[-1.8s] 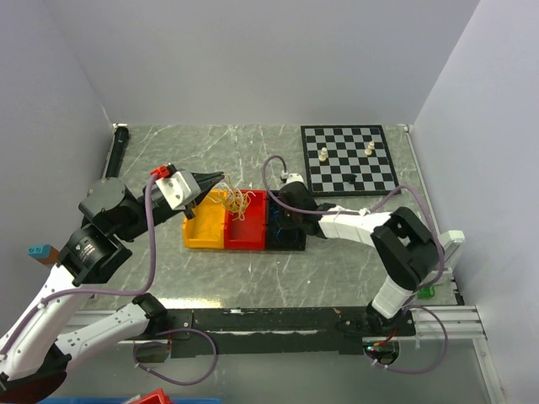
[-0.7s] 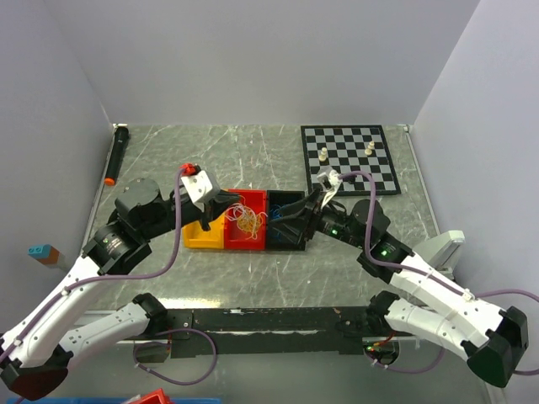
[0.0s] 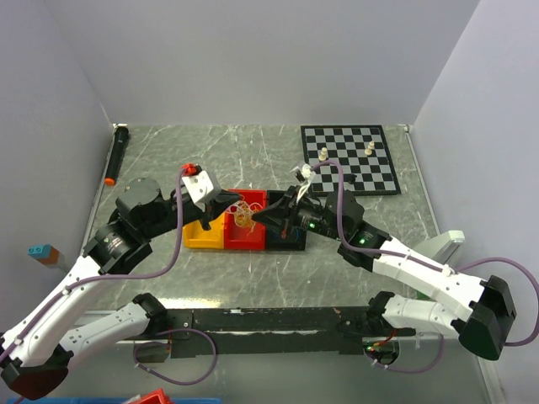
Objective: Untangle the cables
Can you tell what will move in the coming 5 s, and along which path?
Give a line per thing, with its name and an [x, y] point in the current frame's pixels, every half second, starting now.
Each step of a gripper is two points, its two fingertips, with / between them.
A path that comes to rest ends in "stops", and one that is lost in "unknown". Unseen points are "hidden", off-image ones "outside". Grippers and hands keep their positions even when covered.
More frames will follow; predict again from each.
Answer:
thin yellow cable: [244, 215] [253, 217] [229, 185] [174, 116] [133, 82] [210, 160] [210, 207] [207, 215] [206, 218] stops
thin yellow cable: [244, 217] [254, 222] [257, 235] [259, 251] [252, 265] [249, 282] [248, 287] stops
thin white cable: [245, 213] [259, 218] [258, 243] [264, 259] [261, 273] [259, 280] [258, 283] stops
robot's left gripper: [241, 197]/[241, 197] [235, 190]/[235, 190] [202, 131]/[202, 131] [122, 48]/[122, 48] [129, 59]/[129, 59] [204, 142]/[204, 142] [207, 177]/[207, 177] [204, 189]/[204, 189] [202, 188]/[202, 188] [207, 199]/[213, 202] [204, 176]/[225, 195]
robot's right gripper: [252, 215]/[252, 215] [271, 235]/[271, 235] [286, 268]/[286, 268] [292, 289]/[292, 289] [294, 287]/[294, 287] [291, 280]/[291, 280] [291, 285]/[291, 285] [290, 285]/[290, 285] stops

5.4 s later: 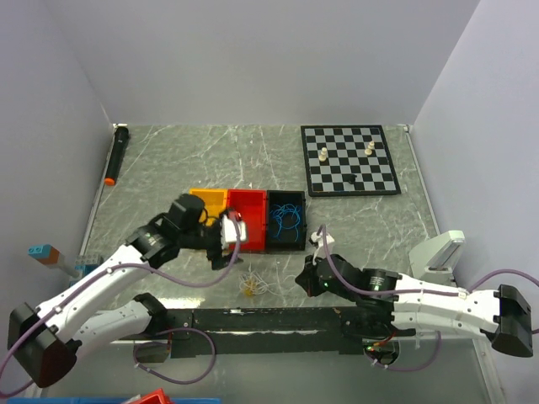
thin yellow cable: [249, 288] [265, 284] [269, 282] hidden hidden hidden [287, 236] [278, 150] [259, 202] [253, 316] [240, 319]
thin white cable: [259, 284] [276, 280] [282, 279] [282, 279] [282, 279] [283, 268] [285, 262] [271, 264] stops
robot's left gripper: [240, 232]/[243, 260] [246, 254]/[243, 269] [262, 277]/[259, 283] [271, 278]/[263, 294] [272, 278]/[272, 278] [278, 269]/[278, 269] [288, 237]/[288, 237] [268, 144]/[268, 144] [263, 167]/[264, 169] [270, 238]/[270, 238] [246, 281]/[242, 288]
robot's right gripper: [297, 279]/[297, 279] [318, 279]/[318, 279] [319, 277]/[319, 277] [317, 277]/[317, 277] [314, 277]/[314, 277] [316, 276]/[316, 276] [315, 274]/[315, 274] [314, 273]/[314, 273] [299, 270]/[306, 269] [301, 236]/[310, 231] [292, 270]/[301, 263]

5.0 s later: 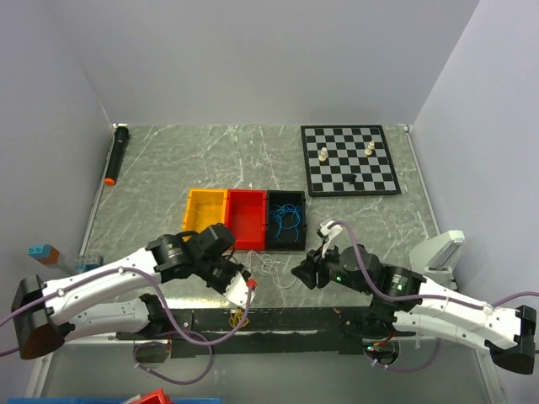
thin yellow cable: [239, 319] [239, 321] [239, 321] hidden [252, 316] [252, 316] [252, 316] [252, 317] [251, 319] hidden hidden
robot's left gripper: [245, 283]/[240, 291] [243, 299]/[231, 312] [243, 309]/[233, 317] [244, 315]/[243, 316] [258, 283]/[258, 283] [253, 290]/[246, 300] [257, 303]/[247, 313] [258, 310]/[251, 316] [256, 310]/[250, 316] [256, 316]/[246, 324] [251, 322]/[247, 325]

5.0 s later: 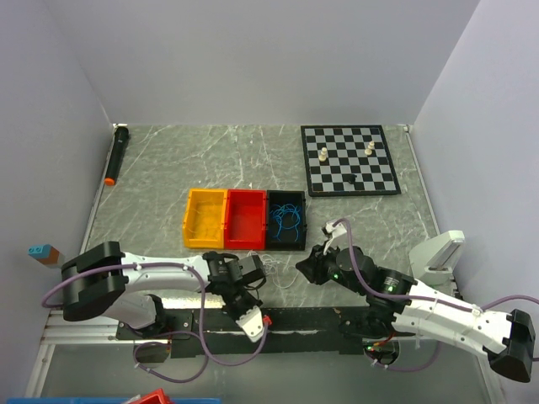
thin yellow cable: hidden hidden [290, 255] [290, 248] [294, 241] [289, 226] [283, 210] [293, 208] [294, 210] [294, 206] [289, 201]
robot's left gripper: [251, 322]/[247, 325] [263, 302]/[263, 302] [285, 261]/[285, 261] [289, 253]/[289, 253] [294, 250]/[294, 250] [290, 236]/[290, 236] [285, 213]/[285, 213] [290, 204]/[290, 204] [293, 210]/[293, 210] [291, 210]/[291, 210] [278, 169]/[278, 169]
robot's right gripper: [297, 265]/[300, 263] [297, 264]/[301, 262] [287, 263]/[297, 257] [290, 253]/[296, 250] [303, 237]/[303, 237] [320, 243]/[320, 243] [314, 236]/[318, 236] [289, 232]/[302, 221] [281, 225]/[291, 215] [288, 214]/[288, 214] [302, 228]/[302, 228]

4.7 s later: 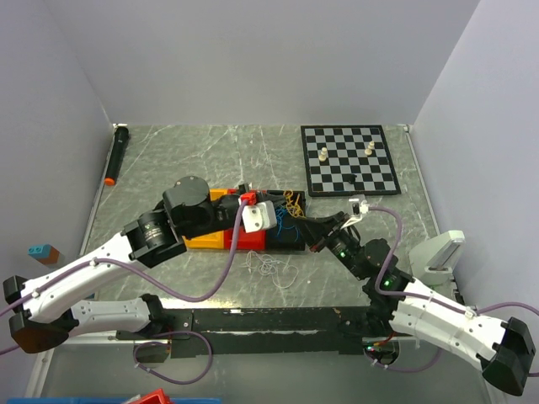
thin yellow cable: [293, 205] [283, 196] [258, 173] [226, 166] [228, 200] [213, 178] [229, 205] [208, 200] [213, 210] [210, 209] [207, 178]
robot's left gripper: [287, 199]/[287, 199] [260, 140]/[260, 140] [215, 108]/[215, 108] [199, 129]/[199, 129] [205, 169]/[205, 169] [200, 143]/[200, 143] [198, 168]/[198, 168] [188, 152]/[188, 152] [198, 186]/[198, 186] [194, 145]/[194, 145] [192, 133]/[192, 133]
robot's right gripper: [294, 217]/[294, 217] [303, 231]/[303, 231] [288, 229]/[295, 227] [282, 224]/[297, 218] [293, 229]/[308, 224] [291, 233]/[306, 229] [293, 235]/[307, 231] stops

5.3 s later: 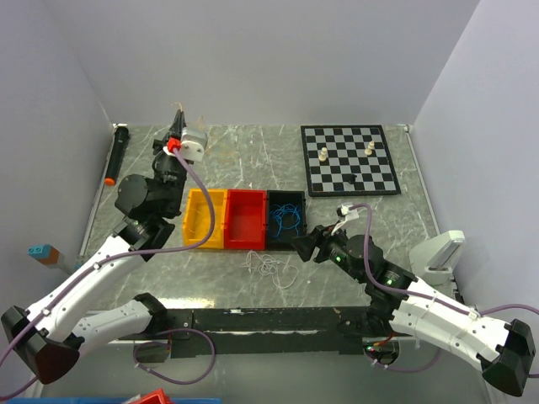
thin yellow cable: [207, 141] [206, 200] [209, 214] [211, 215] hidden [209, 215] stops
thin white cable: [269, 268] [269, 268] [269, 268] [269, 268] [269, 268] [269, 268] [269, 267] [271, 266] [277, 267] [282, 267] [281, 268]
robot's left gripper: [183, 111]/[183, 111] [193, 145]/[193, 145] [197, 188]/[197, 188] [205, 196]/[206, 197] [202, 195]/[223, 213] [206, 180]/[227, 203] [231, 236]/[233, 267] [254, 249]/[249, 278] [263, 260]/[257, 282] [264, 265]/[259, 278] [268, 258]/[265, 265]
robot's right gripper: [291, 239]/[306, 235] [293, 240]/[307, 236] [294, 240]/[309, 236] [293, 241]/[308, 237] [287, 250]/[302, 244] [272, 261]/[287, 251] [277, 264]/[279, 262] [281, 255]/[281, 255] [288, 255]/[288, 255] [288, 256]/[288, 256] [284, 259]/[284, 259]

